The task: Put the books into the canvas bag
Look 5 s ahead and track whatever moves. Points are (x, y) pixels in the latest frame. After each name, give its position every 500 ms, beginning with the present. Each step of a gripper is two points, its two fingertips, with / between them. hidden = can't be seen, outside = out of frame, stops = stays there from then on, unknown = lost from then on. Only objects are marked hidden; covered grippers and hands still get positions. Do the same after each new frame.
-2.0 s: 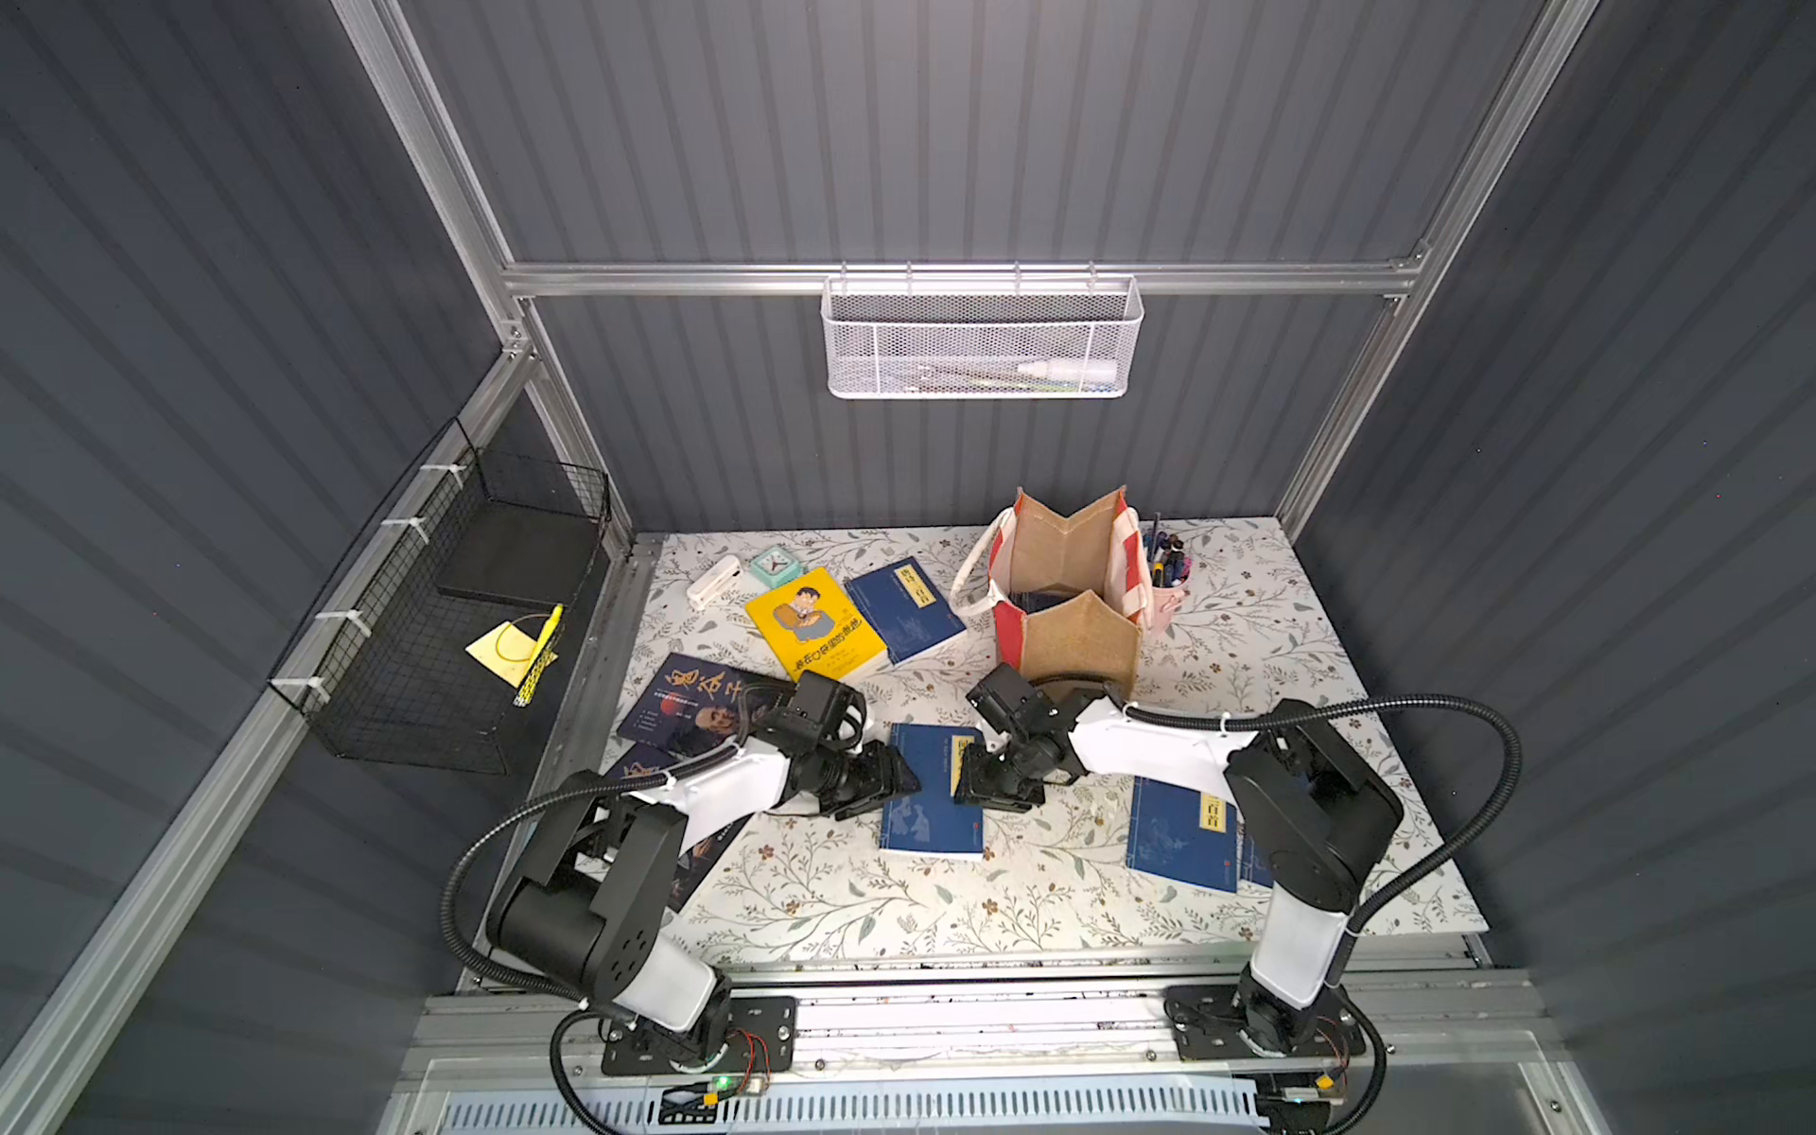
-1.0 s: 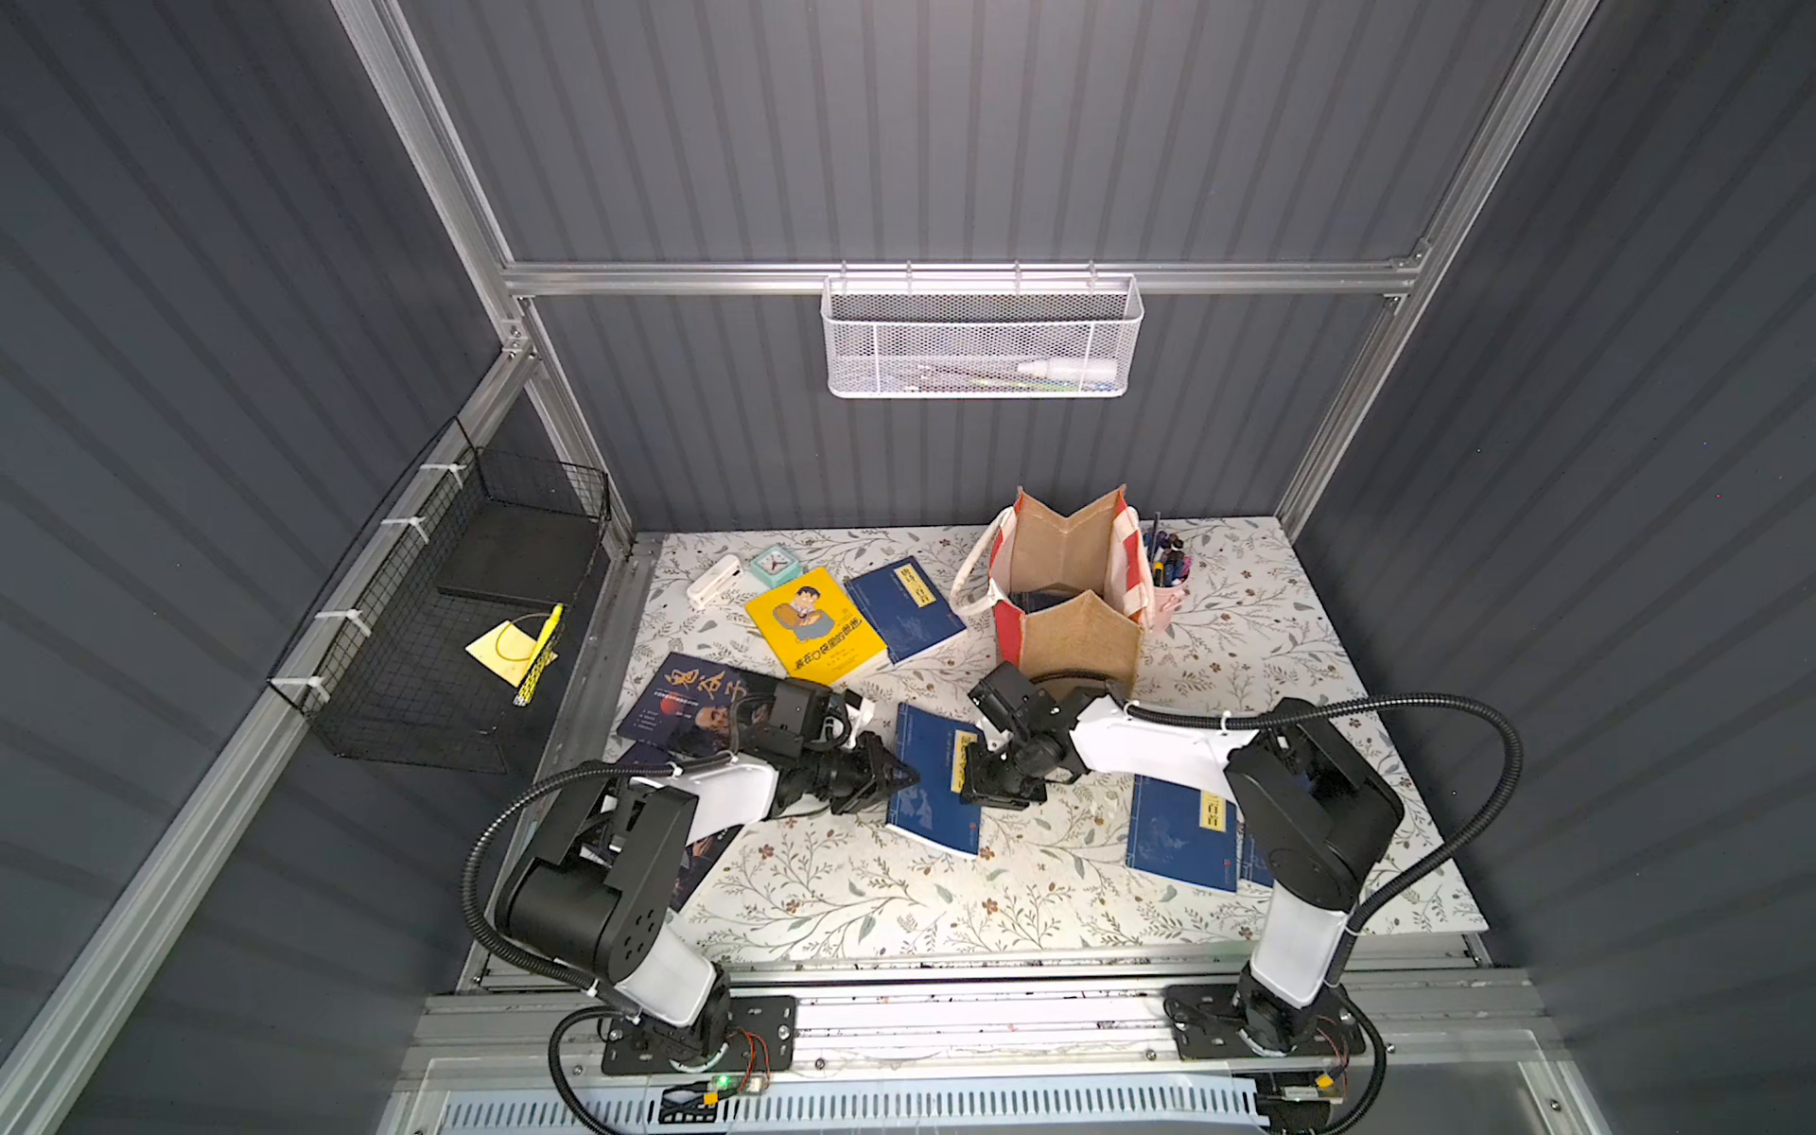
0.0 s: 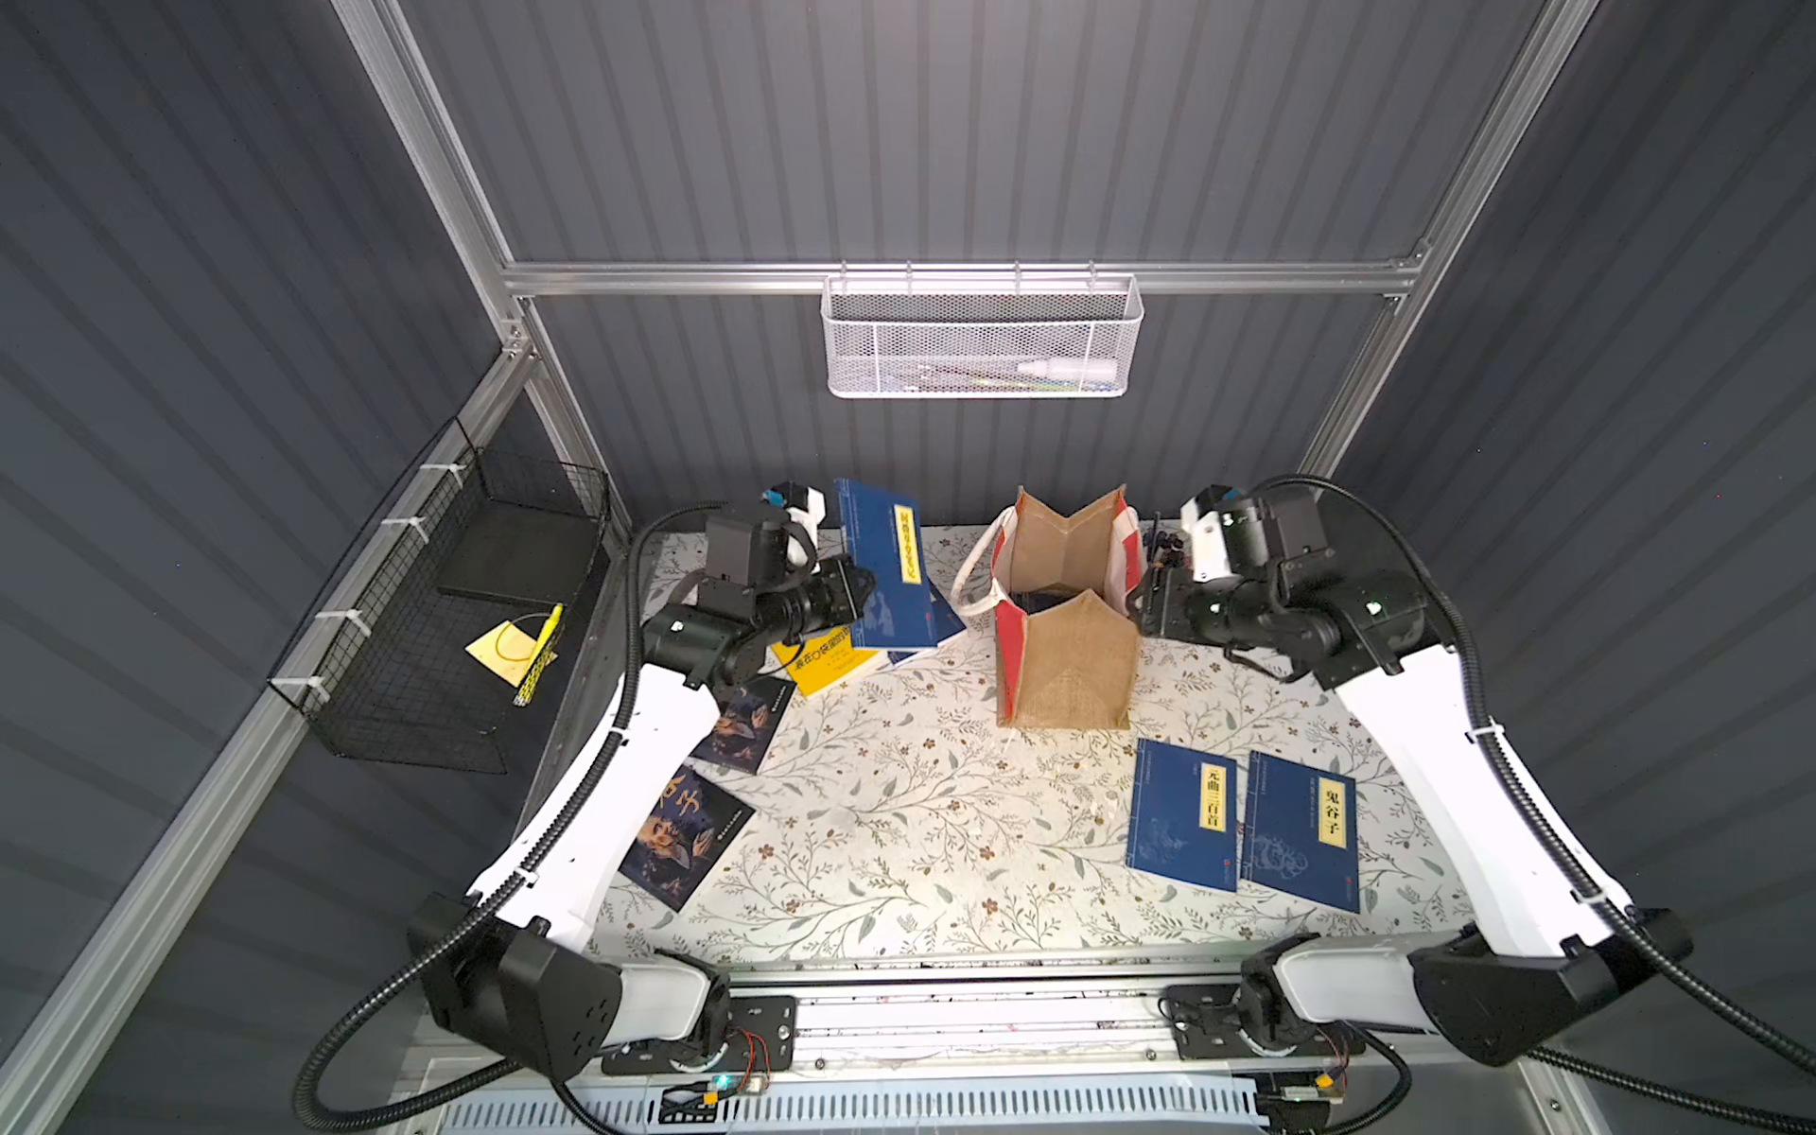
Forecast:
blue book with yellow label: (888, 565) (916, 506) (910, 511) (902, 507) (982, 535) (1002, 585) (997, 619) (990, 647) (965, 678) (990, 644) (999, 647)
tan and red canvas bag: (1067, 613) (1066, 613) (1038, 627) (1001, 668) (1004, 678) (1009, 678) (1001, 683) (990, 690) (962, 695) (985, 698) (990, 698)
left gripper: (871, 582)/(866, 593) (902, 524)/(896, 537) (896, 528)/(890, 539) (888, 524)/(882, 535) (968, 549)/(962, 561) (987, 597)/(982, 608) (985, 631)/(978, 641) (982, 661)/(973, 670) (959, 678)/(950, 687) (985, 661)/(976, 670) (990, 664)/(982, 672)
right gripper: (1132, 599)/(1138, 619) (1128, 599)/(1134, 613) (1079, 629)/(1085, 640) (1040, 676)/(1046, 688) (1065, 661)/(1070, 672) (1077, 653)/(1082, 665) (1061, 656)/(1066, 668) (1039, 661)/(1044, 672) stops

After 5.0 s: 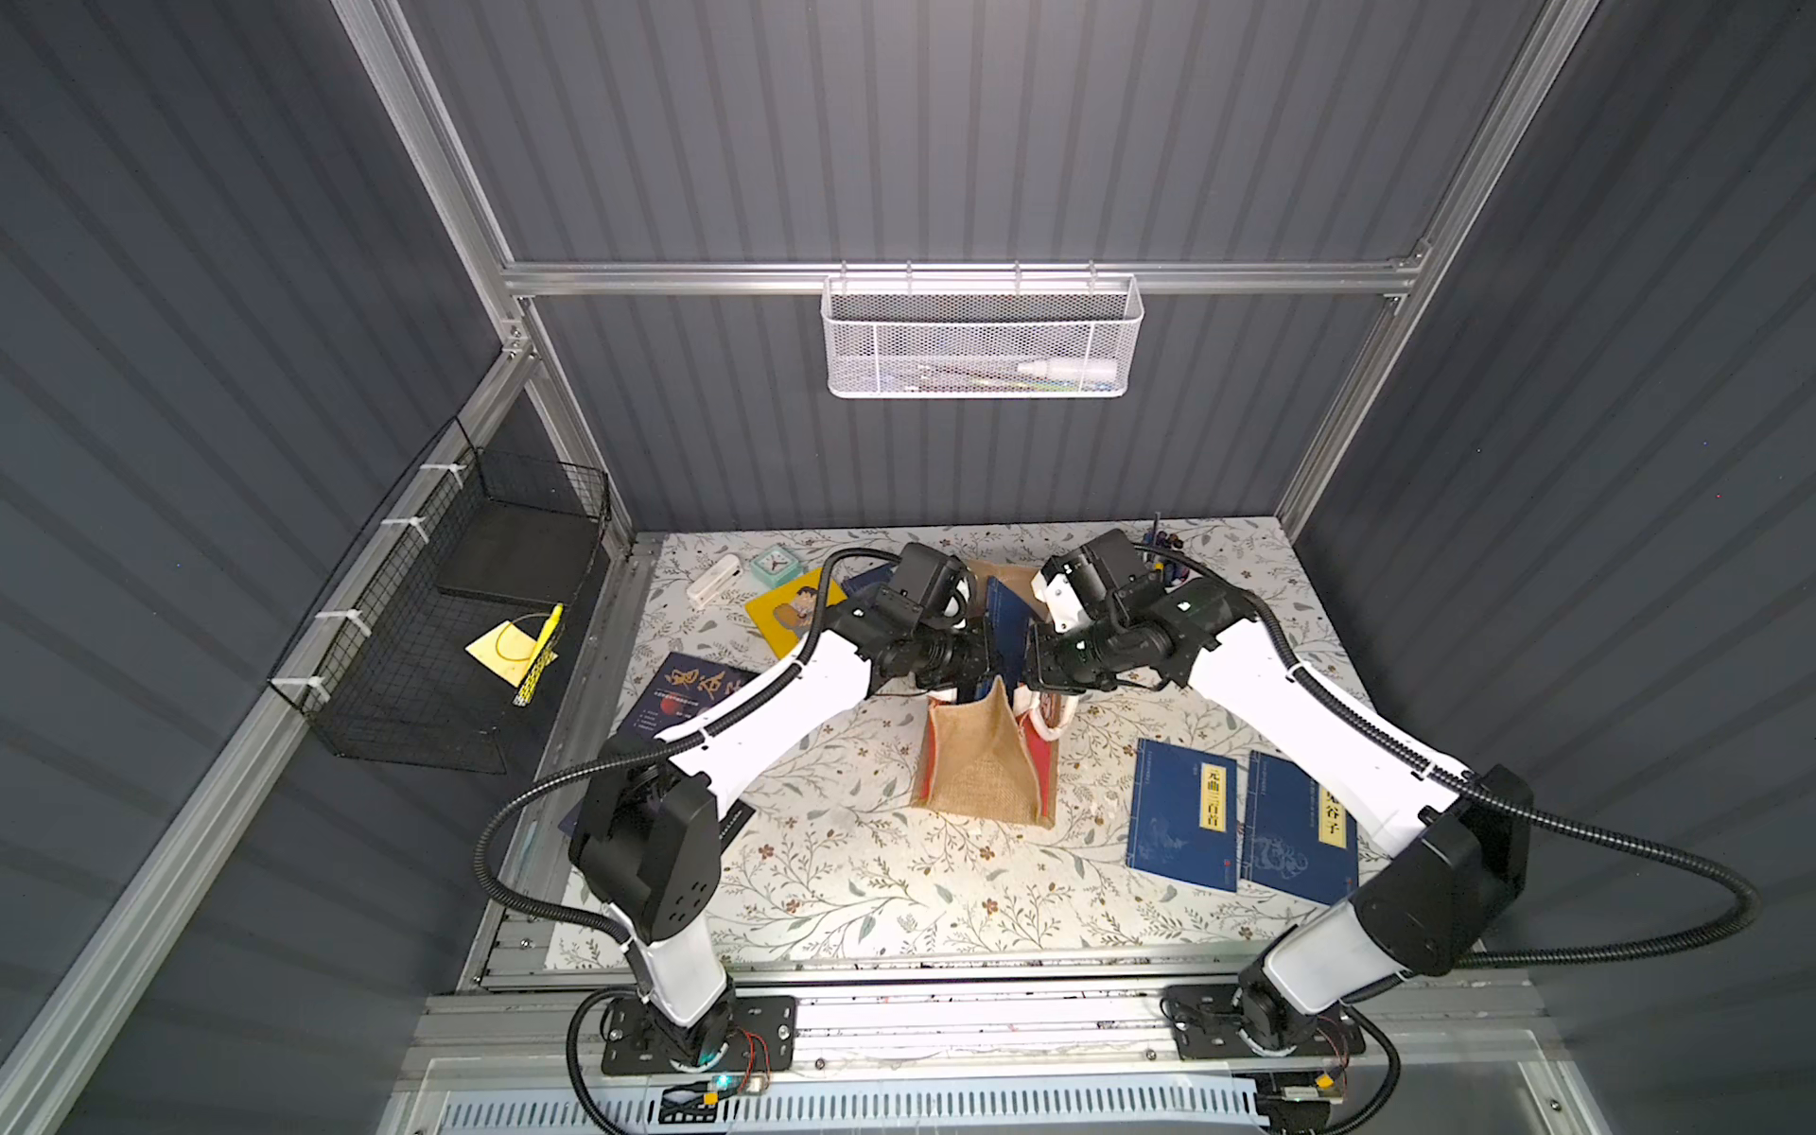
blue book with yellow label: (999, 647) (996, 672) stops
blue book with yellow label: (1183, 814) (1183, 814) (1183, 814) (1183, 814) (1183, 814) (1183, 814) (1183, 814) (1183, 814) (1176, 812) (1161, 805) (1148, 796)
left gripper: (990, 664)/(982, 672) (993, 672)/(985, 681) (1002, 664)/(982, 675) (959, 628)/(943, 642) (979, 638)/(964, 652) (1084, 686)/(1066, 701) (1191, 762)/(1172, 780) (1200, 797)/(1185, 817) (1174, 784)/(1164, 805) (1153, 758)/(1144, 778) (1136, 751)/(1128, 768)
right gripper: (1030, 667)/(1036, 678) (1024, 675)/(1030, 687) (1058, 655)/(1064, 667) (1061, 634)/(1069, 648) (1106, 628)/(1118, 646) (1202, 697)/(1215, 717) (1235, 762)/(1247, 781) (1226, 769)/(1237, 789) (1202, 781)/(1215, 800) stops

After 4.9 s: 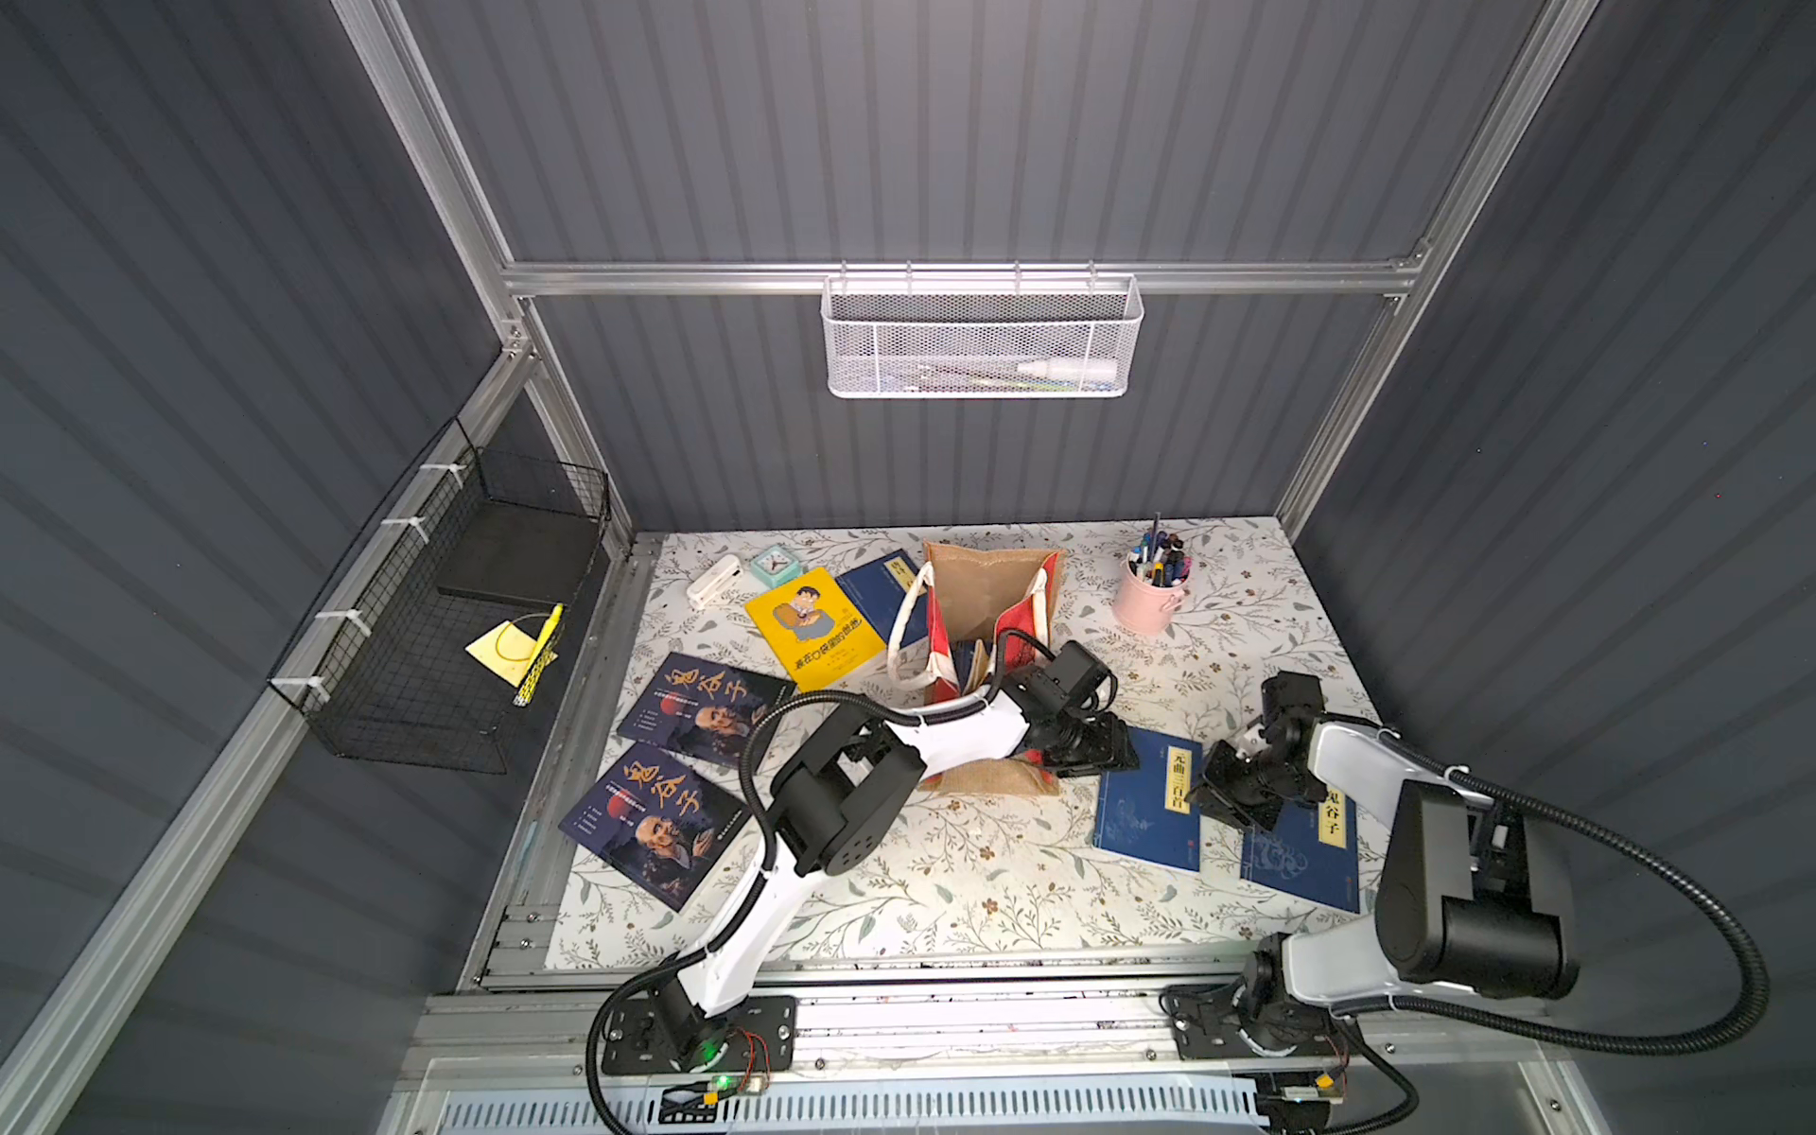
blue book with yellow label: (1149, 797) (1144, 789) (1145, 779) (1128, 743) (1054, 621) (912, 591) (943, 565) (1021, 542) (978, 569) (998, 606) (998, 643)
left gripper: (1138, 752)/(1129, 769) (1134, 750)/(1127, 766) (1142, 753)/(1137, 764) (1127, 733)/(1121, 745) (1050, 639)/(1041, 651) (916, 648)/(907, 654) (951, 618)/(939, 623) (1028, 579)/(1016, 580) (986, 592)/(975, 596) (1004, 609)/(992, 617) (1004, 643)/(992, 652)
right gripper: (1195, 789)/(1203, 806) (1190, 791)/(1198, 808) (1182, 787)/(1191, 804) (1174, 755)/(1186, 773) (1130, 648)/(1145, 668) (1027, 623)/(1035, 641) (1061, 643)/(1066, 654) (1058, 644)/(1063, 655) (1031, 629)/(1036, 640) (1054, 637)/(1059, 648) (1060, 640)/(1066, 652)

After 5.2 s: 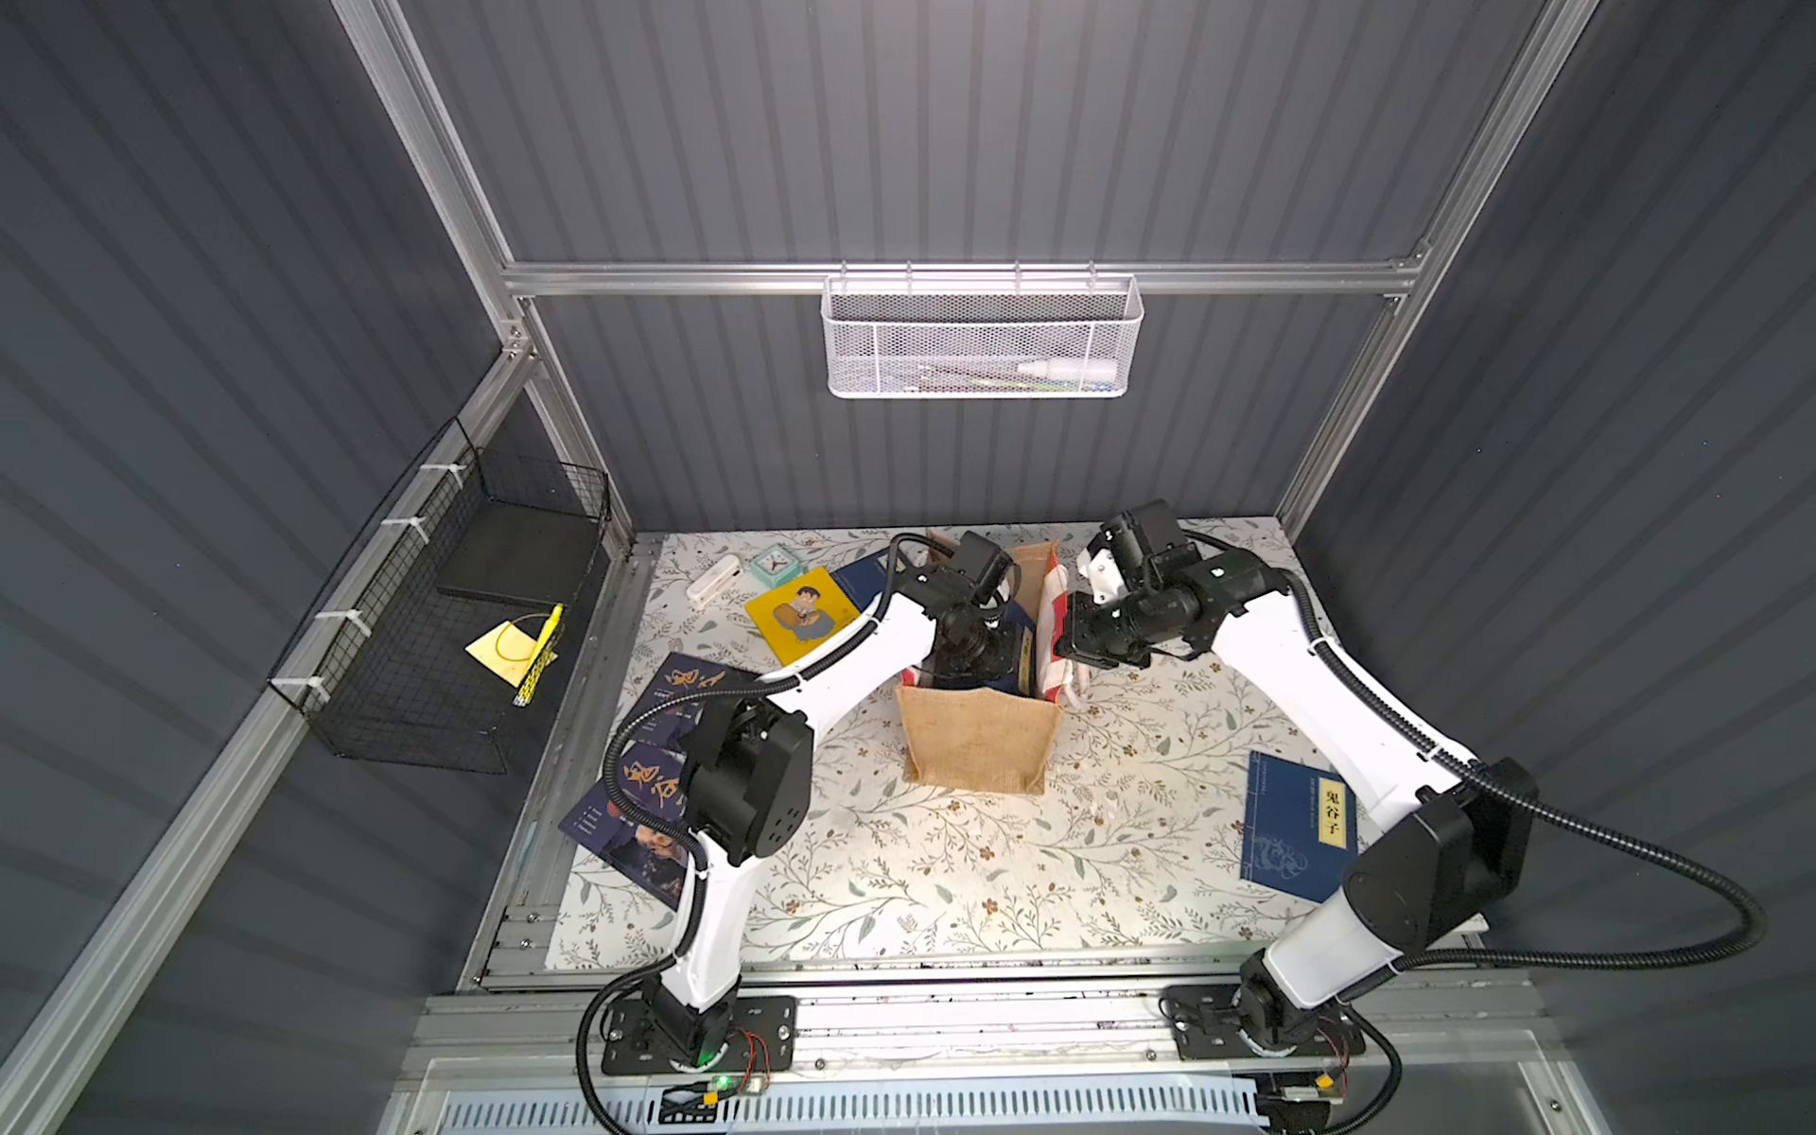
blue book with yellow label: (1302, 831) (1302, 831) (1302, 831) (1302, 831) (1302, 831) (1300, 829) (1260, 806) (1194, 789) (1172, 783) stops
left gripper: (1002, 658)/(990, 667) (992, 663)/(975, 674) (982, 619)/(965, 633) (1044, 645)/(1025, 659) (1120, 687)/(1101, 703) (1184, 743)/(1169, 762) (1177, 775)/(1166, 794) (1143, 753)/(1136, 773) stops
right gripper: (1061, 641)/(1067, 653) (1061, 641)/(1067, 653) (1061, 641)/(1067, 653) (1185, 666)/(1198, 679) (1293, 717)/(1309, 735) (1333, 774)/(1346, 796) (1277, 763)/(1291, 783) (1222, 776)/(1234, 794) (1201, 783)/(1212, 800) stops

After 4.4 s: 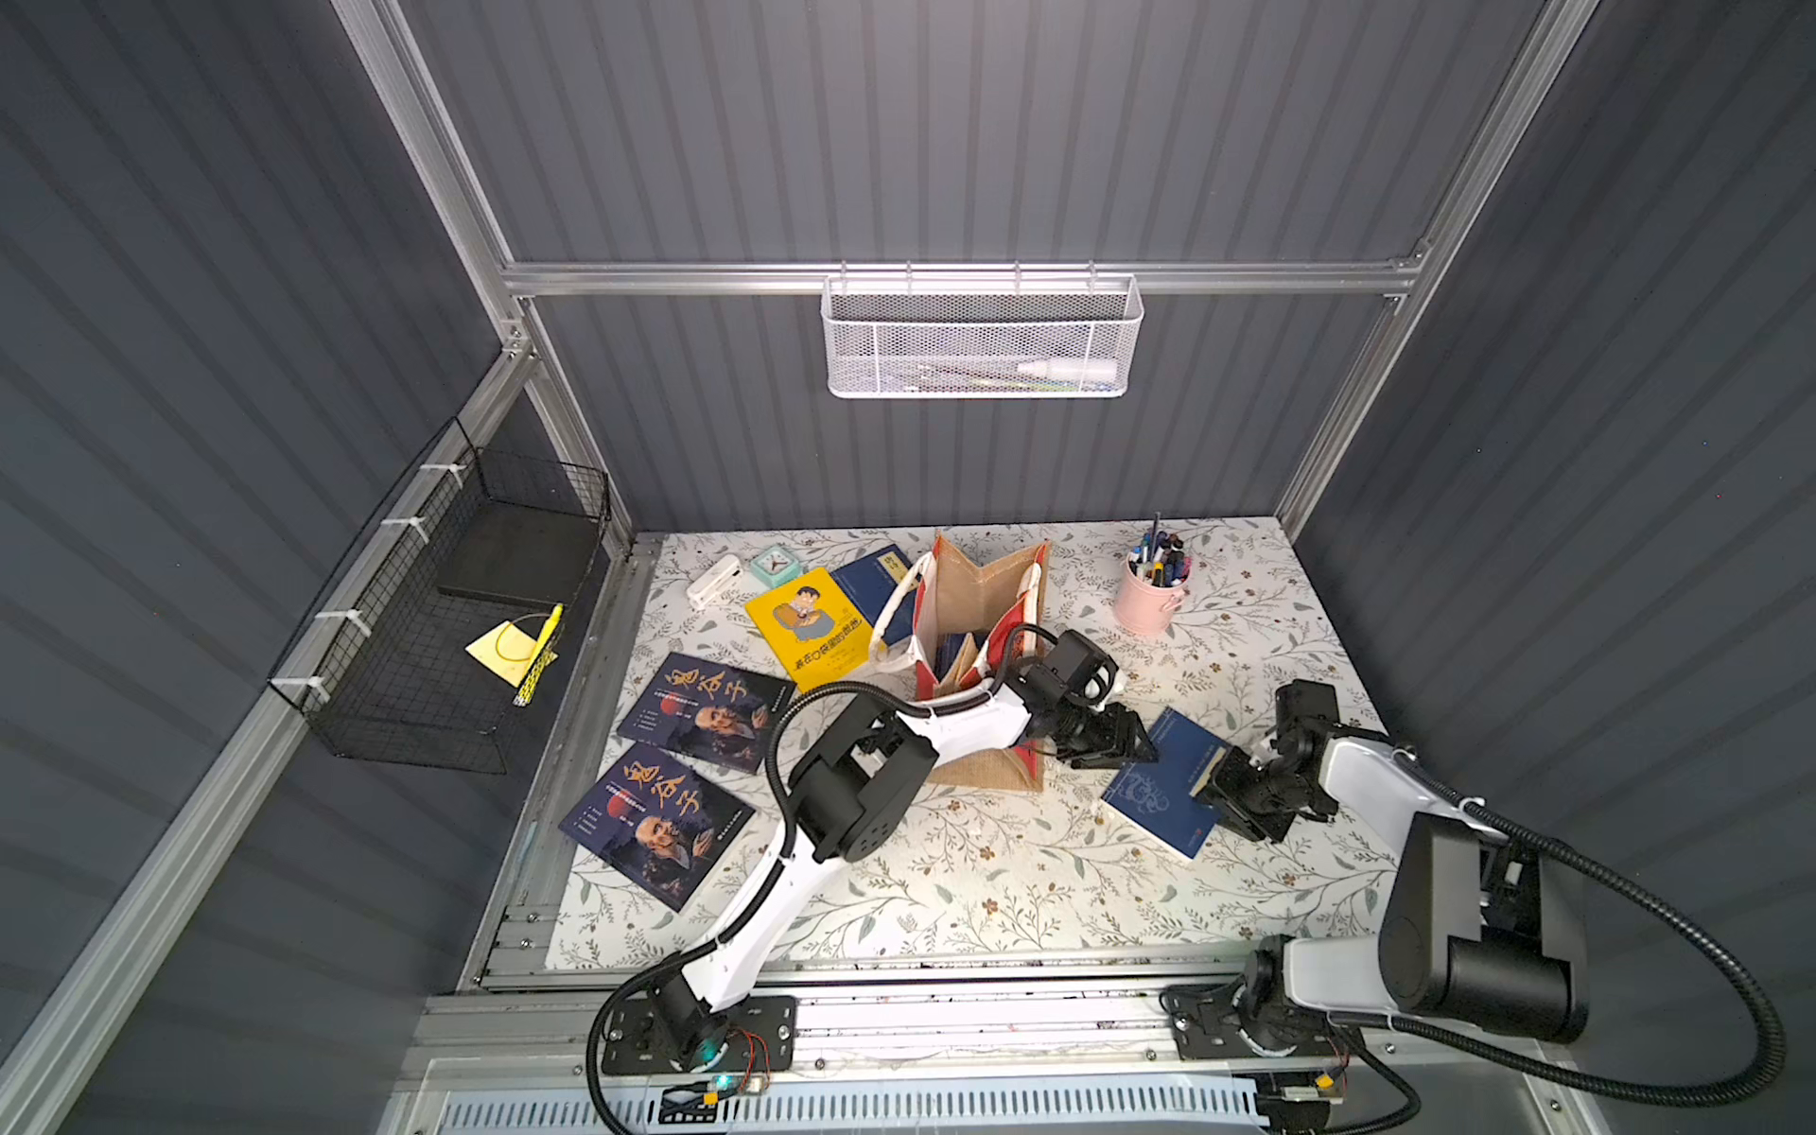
blue book with yellow label: (1172, 783) (1172, 784) (1172, 785) (1172, 786) (1175, 783) (1163, 786) (1155, 786) (1151, 781) (1147, 773) (1139, 763) (1116, 716)
left gripper: (1155, 749)/(1141, 763) (1148, 752)/(1136, 766) (1142, 755)/(1131, 769) (1135, 758)/(1126, 772) (1146, 743)/(1138, 760) (1132, 760)/(1124, 777) (1131, 768)/(1122, 786) (1128, 758)/(1120, 777) (1127, 753)/(1117, 770) (1131, 758)/(1121, 773) (1112, 727)/(1104, 739)
right gripper: (1197, 786)/(1209, 803) (1197, 788)/(1208, 804) (1196, 790)/(1207, 805) (1195, 792)/(1206, 806) (1200, 792)/(1209, 809) (1197, 794)/(1206, 812) (1195, 793)/(1203, 810) (1192, 790)/(1200, 807) (1189, 788)/(1198, 804) (1180, 786)/(1190, 800) (1170, 741)/(1183, 756)

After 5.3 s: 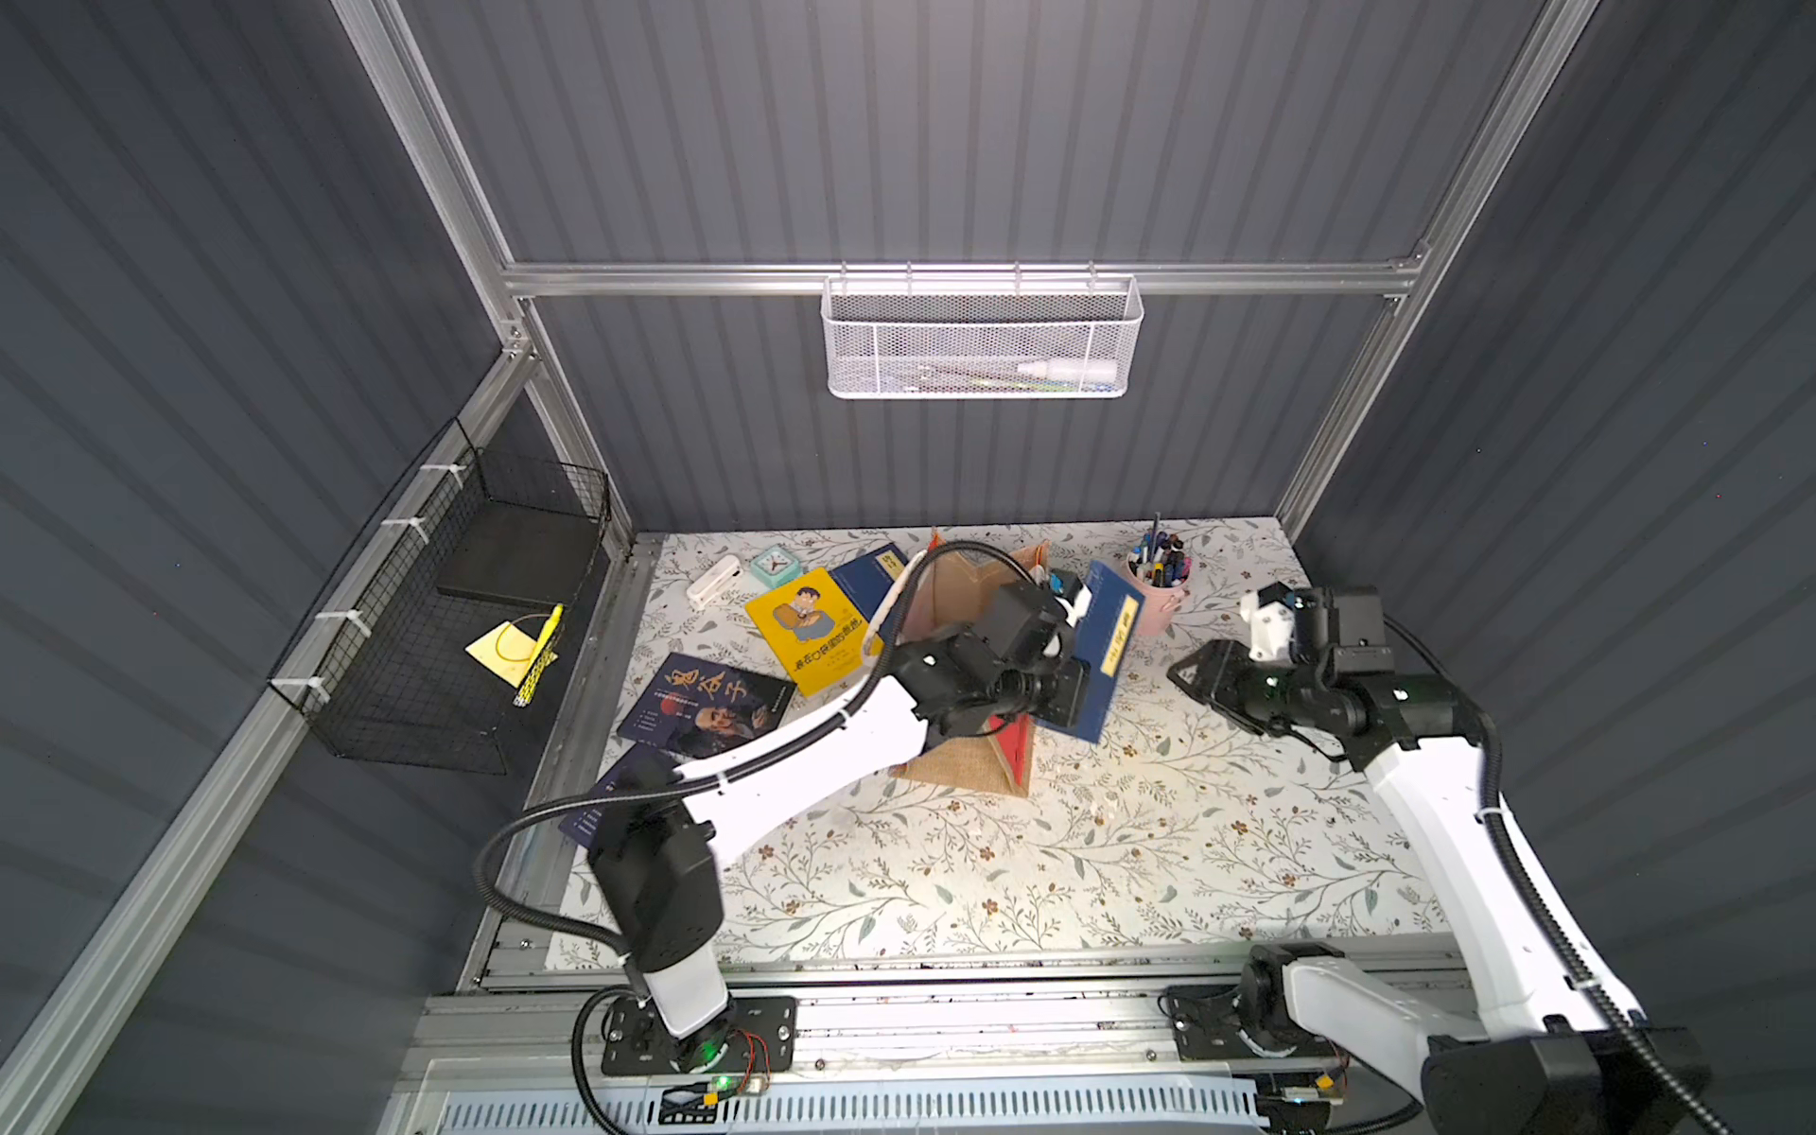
blue book with yellow label: hidden (968, 675) (970, 675) hidden hidden hidden hidden hidden hidden (1030, 690) (1039, 690)
blue book with yellow label: (1093, 653) (942, 553) (982, 539) (997, 583) (1012, 626) (1018, 653) (1008, 653) (1006, 651) (1027, 657) (1060, 670) (1071, 676)
tan and red canvas bag: (968, 667) (970, 670) (970, 670) (975, 671) (979, 672) (982, 672) (984, 672) (986, 674) (1013, 679) (1055, 685) (1069, 686)
left gripper: (1087, 672)/(1078, 687) (945, 613)/(934, 619) (985, 582)/(973, 587) (1000, 611)/(988, 618) (1015, 641)/(1004, 648) (1019, 658)/(1007, 667) (1004, 658)/(993, 667) (997, 657)/(982, 669) (997, 651)/(980, 665) stops
right gripper: (1166, 672)/(1183, 690) (1002, 596)/(1013, 616) (1041, 630)/(1047, 641) (1051, 631)/(1057, 642) (1061, 632)/(1067, 643) (1066, 633)/(1072, 645) (1065, 635)/(1070, 646) (1071, 637)/(1077, 649) (1103, 639)/(1108, 651) (1149, 641)/(1154, 652) (1149, 635)/(1156, 649)

